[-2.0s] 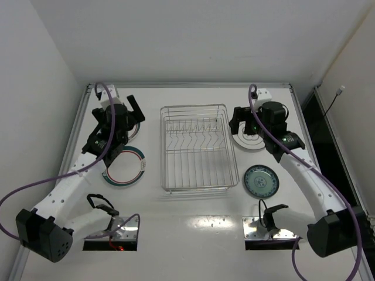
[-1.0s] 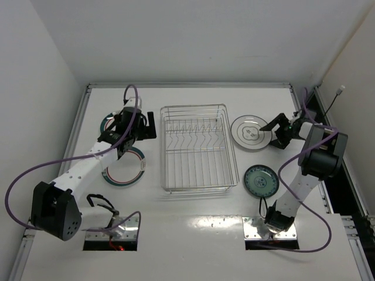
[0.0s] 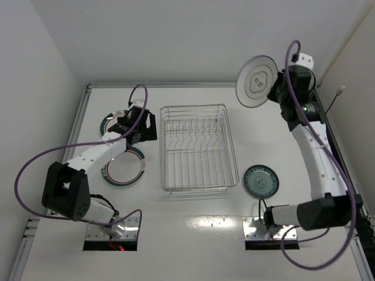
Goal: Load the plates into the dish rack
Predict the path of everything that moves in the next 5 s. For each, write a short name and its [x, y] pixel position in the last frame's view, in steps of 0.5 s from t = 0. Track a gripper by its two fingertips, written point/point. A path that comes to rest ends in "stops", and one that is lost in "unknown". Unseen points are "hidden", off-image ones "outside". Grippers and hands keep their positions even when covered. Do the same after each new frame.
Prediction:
white plate with thin dark rim: [257, 81] [231, 115] [219, 126] stops
small blue-green patterned plate: [261, 181] [261, 181] [261, 181] [261, 181] [261, 181] [261, 181] [255, 170] [250, 159] [250, 159] [257, 136] [264, 110]
robot's right gripper: [274, 89]/[274, 89] [244, 113]/[244, 113] [227, 123]/[227, 123] [242, 116]/[260, 120] [277, 169]/[277, 169] [256, 173]/[257, 174] [249, 160]/[250, 161] [250, 146]/[251, 147] [267, 154]/[274, 163] [259, 166]/[259, 166] [277, 125]/[277, 125]

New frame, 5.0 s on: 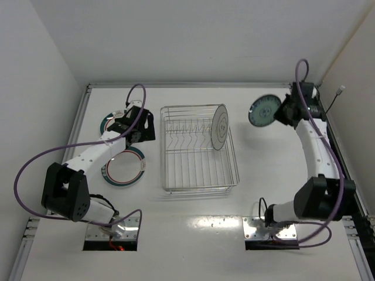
small blue-green patterned plate: [265, 111] [228, 90] hidden [213, 125] [212, 132] hidden hidden hidden hidden [212, 132] [212, 132]
white plate with green and red rim: [124, 166] [124, 166] [124, 166] [124, 166] [124, 166] [124, 166] [124, 166] [126, 162] [129, 159] [127, 141] [143, 128]
robot's left gripper: [128, 137]/[149, 135] [125, 138]/[146, 134] [124, 138]/[145, 135] [123, 138]/[144, 135] [121, 138]/[142, 134] [91, 149]/[108, 134] [107, 185]/[116, 167] [116, 181]/[121, 170] [119, 174]/[119, 174] [112, 154]/[112, 154] [126, 136]/[126, 136]
robot's right gripper: [276, 118]/[276, 118] [243, 93]/[243, 93] [226, 99]/[226, 99] [222, 121]/[222, 121] [214, 131]/[219, 130] [198, 127]/[216, 125] [193, 129]/[211, 126] [192, 130]/[210, 127] [192, 131]/[210, 128] [177, 132]/[197, 126] [159, 139]/[170, 136]

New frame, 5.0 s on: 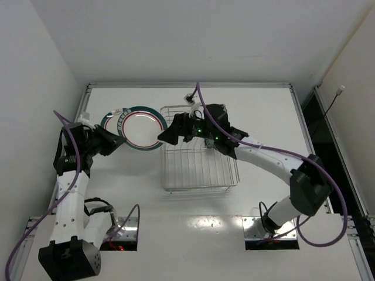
white plate with green and red rim: [142, 128] [151, 124] [160, 123] [180, 115] [210, 119] [210, 118] [207, 126] stops
white plate with green and red rim: [120, 125] [120, 125] [120, 125] [120, 125] [120, 125] [120, 125] [120, 125] [120, 125] [120, 124] [121, 120] [125, 98]
robot's left gripper: [125, 138]/[125, 138] [130, 129]/[130, 129] [139, 134]/[139, 134] [135, 142]/[143, 133] [122, 148]/[132, 138] [113, 154]/[124, 142] [113, 154]/[124, 142] [115, 153]/[124, 140] [117, 144]/[121, 135] [118, 136]/[118, 134] [116, 119]/[116, 119]
robot's right gripper: [159, 137]/[170, 133] [166, 137]/[175, 137] [175, 134]/[175, 134] [198, 117]/[198, 117] [226, 123]/[226, 123] [225, 122]/[225, 122] [214, 128]/[214, 128] [212, 125]/[218, 125] [215, 119]/[224, 120] [215, 123]/[224, 124] [206, 124]/[225, 124]

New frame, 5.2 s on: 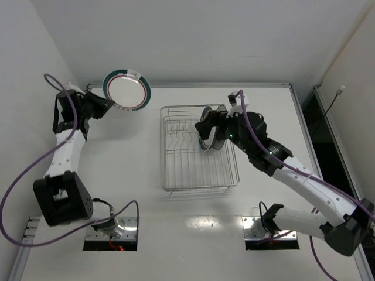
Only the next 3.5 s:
white plate with green and red rim: [127, 90] [163, 107] [186, 120] [206, 114] [204, 123] [202, 127] stops
robot's left gripper: [114, 102]/[114, 101] [141, 118]/[141, 118] [162, 128]/[162, 128] [138, 123]/[147, 118] [132, 129]/[141, 123] [130, 130]/[139, 125] [123, 144]/[132, 138] [107, 136]/[119, 129]
robot's right gripper: [196, 125]/[214, 122] [188, 133]/[198, 130] [195, 128]/[195, 128] [221, 117]/[222, 117] [213, 124]/[214, 124] [206, 130]/[206, 130] [204, 121]/[228, 121] [234, 146]/[259, 144]

